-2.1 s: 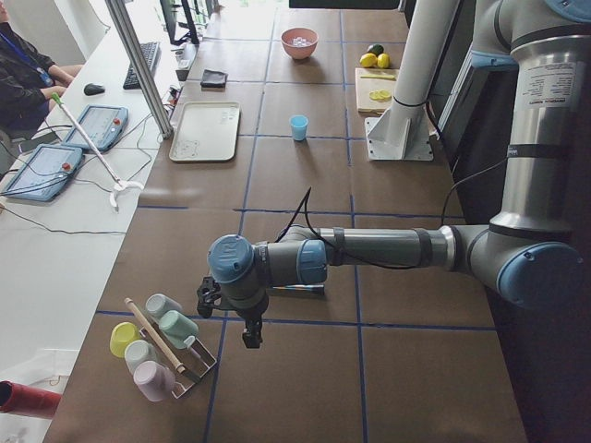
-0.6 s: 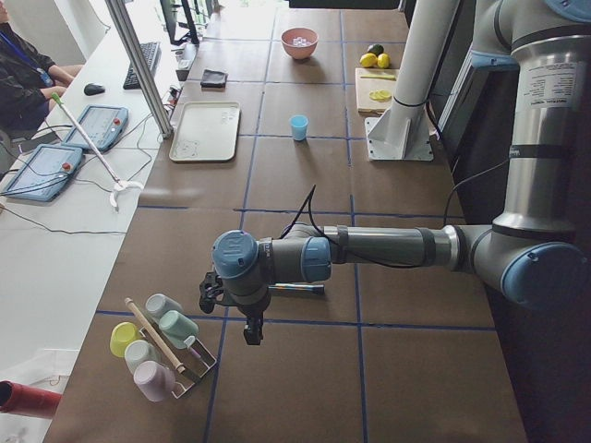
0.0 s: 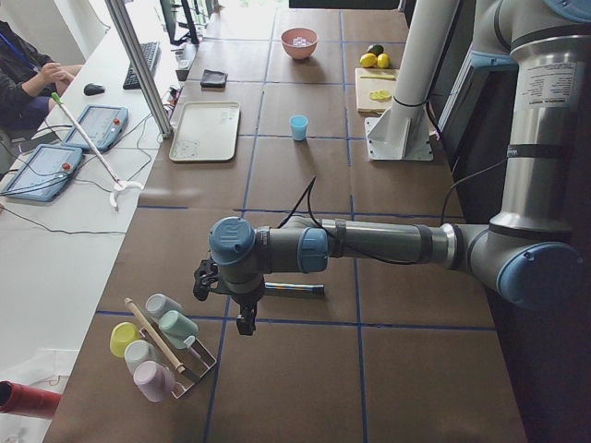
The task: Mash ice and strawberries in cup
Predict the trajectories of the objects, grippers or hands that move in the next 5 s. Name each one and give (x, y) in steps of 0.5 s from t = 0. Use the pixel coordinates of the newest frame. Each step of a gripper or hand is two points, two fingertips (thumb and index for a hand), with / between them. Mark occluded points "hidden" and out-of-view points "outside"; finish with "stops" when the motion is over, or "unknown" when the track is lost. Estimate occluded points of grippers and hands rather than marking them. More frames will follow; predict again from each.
white reacher tool with green handle: (96, 150) (96, 150) (95, 149) (95, 149) (73, 129) (55, 93) (45, 50) (55, 33) (76, 43) stops
hand on the left: (55, 67)/(64, 69) (57, 77)/(64, 82) (59, 87)/(65, 94) (61, 96)/(66, 107) (60, 99)/(67, 109) (57, 97)/(65, 104) (52, 80)/(59, 85) (52, 67)/(60, 70) (63, 88)/(67, 90) (60, 92)/(64, 94) (60, 92)/(63, 95)
hand on the right: (66, 76)/(74, 78) (67, 77)/(74, 79) (68, 79)/(74, 79) (68, 80)/(75, 79) (68, 80)/(75, 79) (68, 80)/(75, 79) (72, 72)/(79, 71) (77, 54)/(85, 55) (76, 51)/(83, 52) (79, 56)/(85, 58) (79, 57)/(85, 59)
robot's left gripper: (253, 329)/(259, 295) (242, 314)/(250, 281) (241, 308)/(250, 276) (241, 309)/(250, 277) (240, 309)/(250, 277) (239, 309)/(249, 277) (239, 309)/(249, 277) (239, 308)/(248, 277) (238, 306)/(248, 274) (238, 306)/(248, 275) (241, 301)/(250, 270)
robot's right gripper: (286, 0)/outside (296, 7)/(297, 1) (305, 24)/(307, 18) (306, 42)/(307, 34) (304, 46)/(306, 38) (305, 46)/(306, 40) (305, 46)/(306, 40) (306, 45)/(306, 42) (310, 39)/(311, 37) (302, 30)/(303, 28) (281, 45)/(282, 42)

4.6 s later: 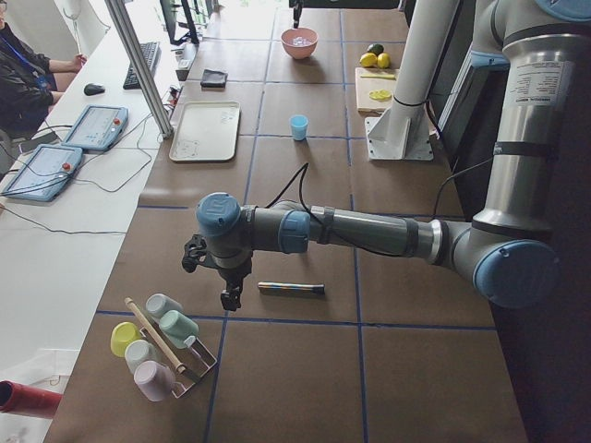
robot's left gripper: (238, 306)/(248, 275) (241, 300)/(250, 268) (243, 297)/(252, 265) stops
robot's right gripper: (296, 30)/(297, 28) (282, 52)/(284, 49) (297, 94)/(298, 90) (302, 115)/(303, 111) (301, 122)/(302, 117) (301, 121)/(302, 117) (301, 121)/(302, 116) (300, 123)/(303, 109) (297, 109)/(301, 96) (292, 62)/(294, 50) (291, 33)/(292, 24)

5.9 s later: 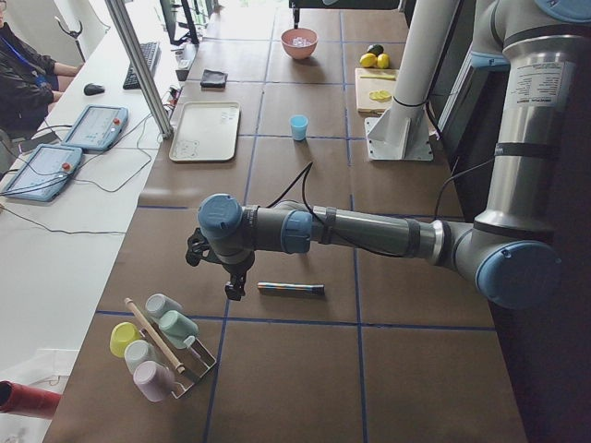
robot's right gripper: (296, 30)/(296, 21) (301, 35)/(301, 27) (305, 43)/(305, 34) (305, 44)/(304, 37) (304, 45)/(303, 38) (303, 45)/(303, 38) (303, 45)/(303, 38) (303, 45)/(303, 38) (303, 44)/(303, 39) (302, 39)/(302, 36) (307, 31)/(307, 29)

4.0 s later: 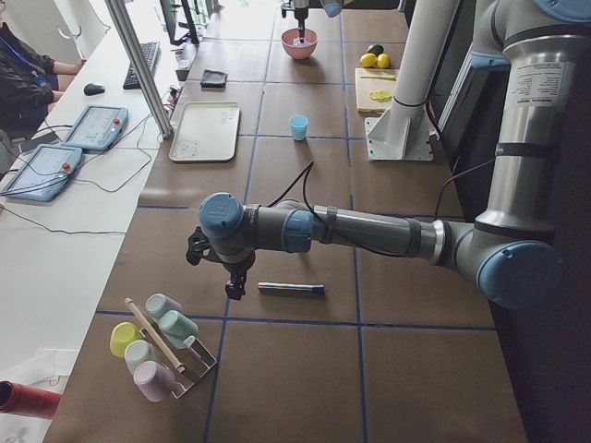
robot's right gripper: (303, 44)/(303, 40) (302, 38)/(302, 36) (306, 31)/(306, 29) (291, 37)/(291, 35) (296, 68)/(296, 65) (302, 106)/(303, 103) (300, 119)/(300, 116) (299, 121)/(300, 117) (299, 123)/(301, 113) (298, 121)/(301, 108) (293, 76)/(296, 66)

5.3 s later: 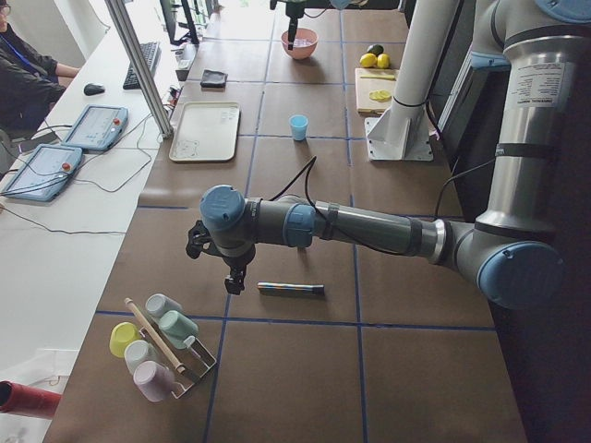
robot's right gripper: (291, 52)/(293, 43) (290, 28)/(292, 21) (287, 35)/(289, 28) (291, 39)/(293, 31) (296, 46)/(297, 37) stops

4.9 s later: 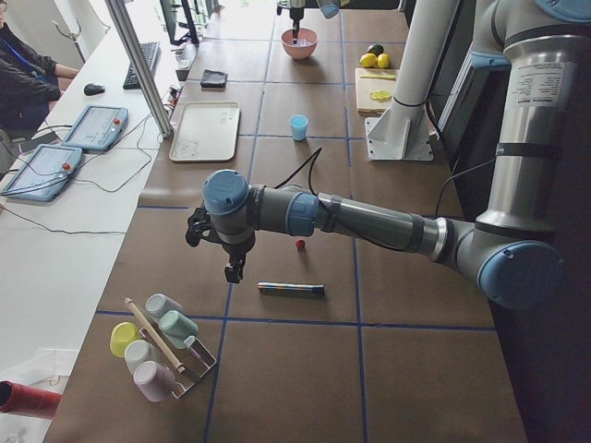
white reacher tool with green handle: (78, 51) (77, 52) (75, 56) (74, 61) (73, 64) (71, 59) stops
robot's right gripper: (296, 45)/(297, 41) (297, 40)/(297, 38) (295, 30)/(296, 27) (288, 54)/(289, 51) (291, 94)/(293, 91) (299, 113)/(301, 109) (299, 116)/(301, 112) (299, 117)/(300, 113) (298, 117)/(300, 112) (296, 118)/(300, 107) (293, 110)/(298, 98)

